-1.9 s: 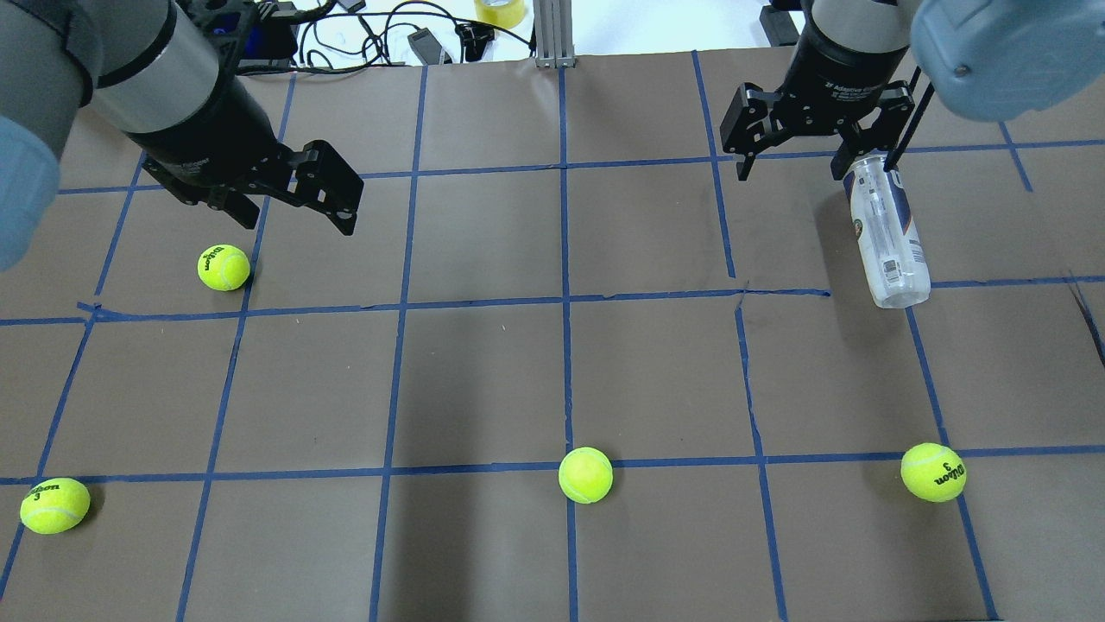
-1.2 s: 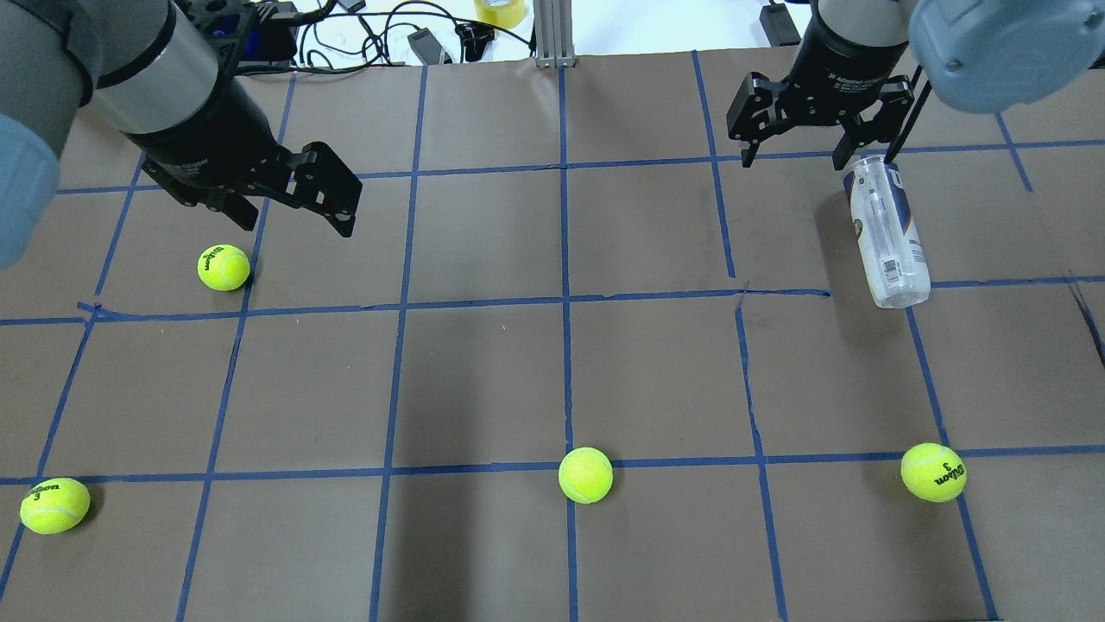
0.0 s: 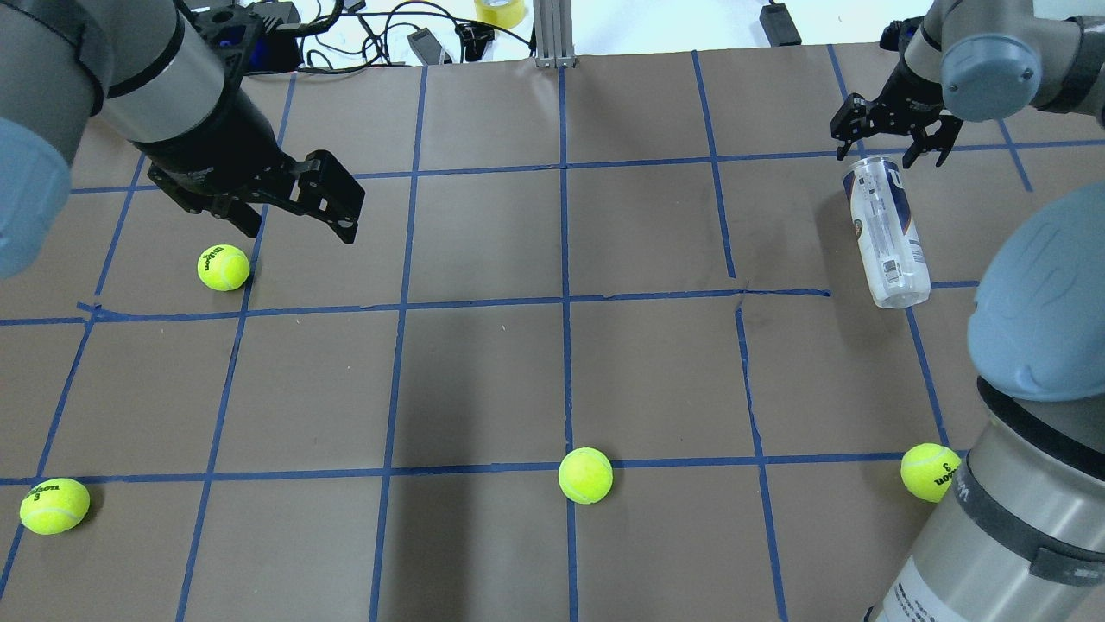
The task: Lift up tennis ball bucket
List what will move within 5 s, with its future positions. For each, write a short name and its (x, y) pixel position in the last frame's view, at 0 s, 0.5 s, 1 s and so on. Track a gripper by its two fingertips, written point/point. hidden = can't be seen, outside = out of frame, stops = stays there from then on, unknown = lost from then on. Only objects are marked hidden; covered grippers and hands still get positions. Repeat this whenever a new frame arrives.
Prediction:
clear tennis ball can with white label: (889, 232) (889, 232) (887, 238) (884, 227) (857, 223) (796, 227) (737, 231) (674, 240) (624, 255) (600, 263) (589, 267)
robot's right gripper: (843, 155)/(903, 163) (844, 175)/(902, 183) (841, 187)/(892, 194) (841, 185)/(888, 191) (814, 160)/(861, 161) (737, 168)/(783, 162) (644, 196)/(685, 175) (581, 226)/(612, 190) (535, 267)/(553, 222) (522, 290)/(532, 245) (512, 306)/(519, 261)

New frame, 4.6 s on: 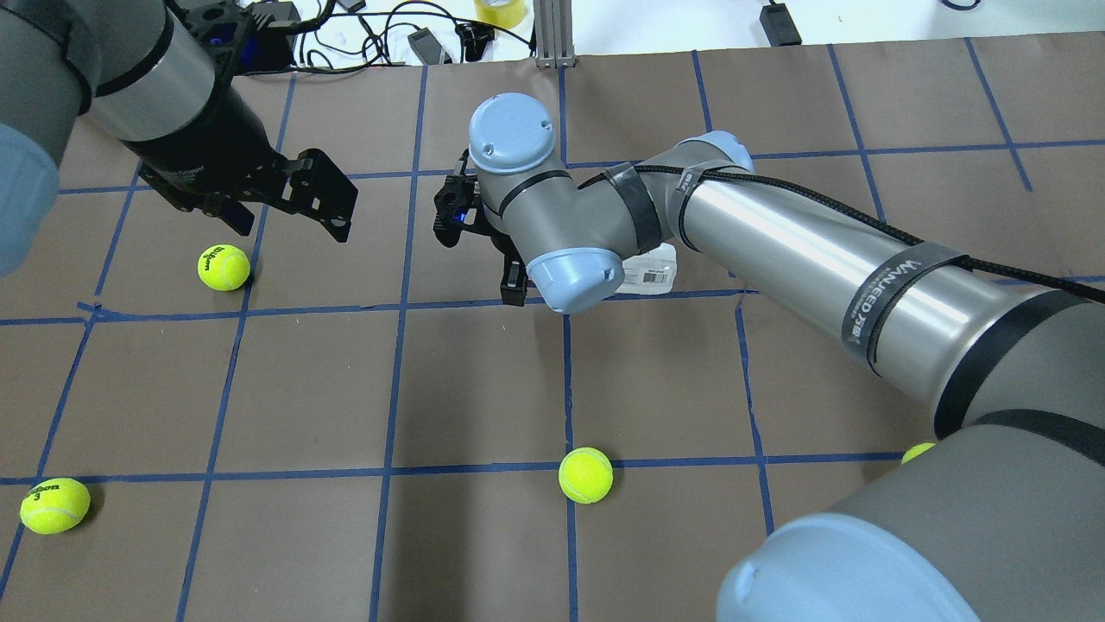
clear tennis ball can with white label: (597, 264) (587, 267) (577, 269) stops
robot's left gripper: (254, 228)/(342, 233) (254, 228)/(342, 233) (257, 227)/(344, 231) (242, 216)/(329, 215) (274, 243)/(350, 237) (333, 284)/(395, 277) (368, 286)/(427, 281) (443, 271)/(491, 249) (483, 265)/(513, 231) (508, 263)/(528, 230) (525, 249)/(532, 239)
robot's right gripper: (520, 293)/(529, 247) (511, 307)/(518, 262) (491, 305)/(500, 251) (491, 303)/(501, 248) (523, 275)/(538, 220) (599, 216)/(624, 163) (683, 157)/(725, 108) (714, 137)/(776, 107) (732, 139)/(807, 124) (753, 152)/(837, 150) (756, 175)/(844, 182)

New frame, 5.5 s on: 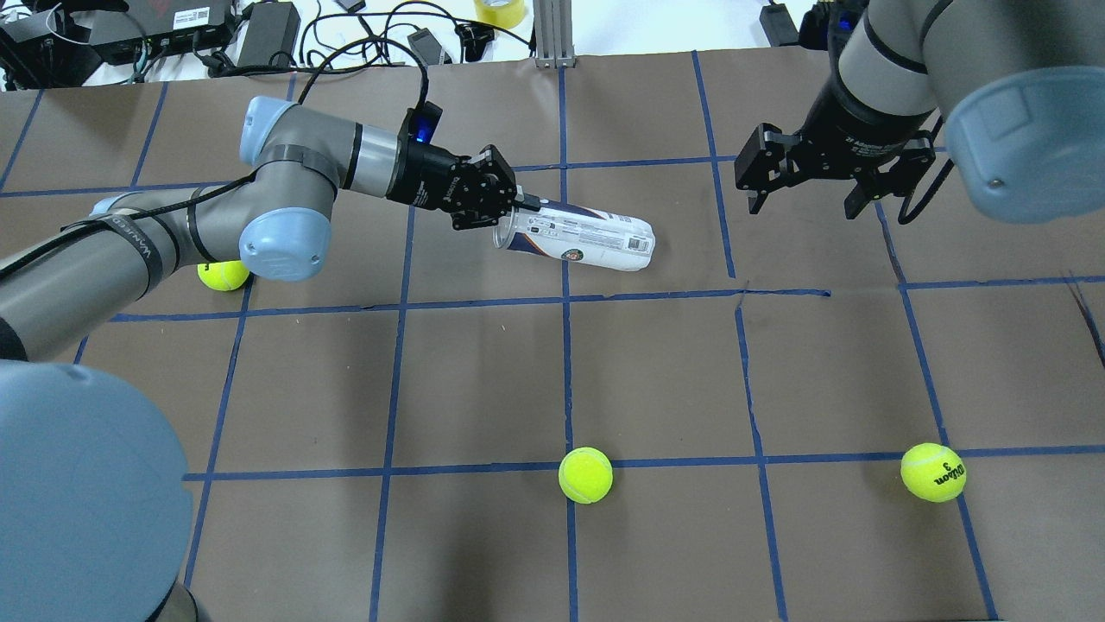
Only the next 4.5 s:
clear tennis ball can with white label: (575, 235) (541, 202) (479, 172) (471, 165) (463, 158) stops
robot's left gripper: (536, 207)/(538, 204) (532, 174)/(534, 173) (490, 144)/(493, 144) (473, 145)/(476, 146) (479, 145)/(483, 146) (454, 134)/(508, 145) (435, 90)/(508, 104) (392, 127)/(476, 139) (347, 181)/(435, 188) (242, 178)/(339, 174)

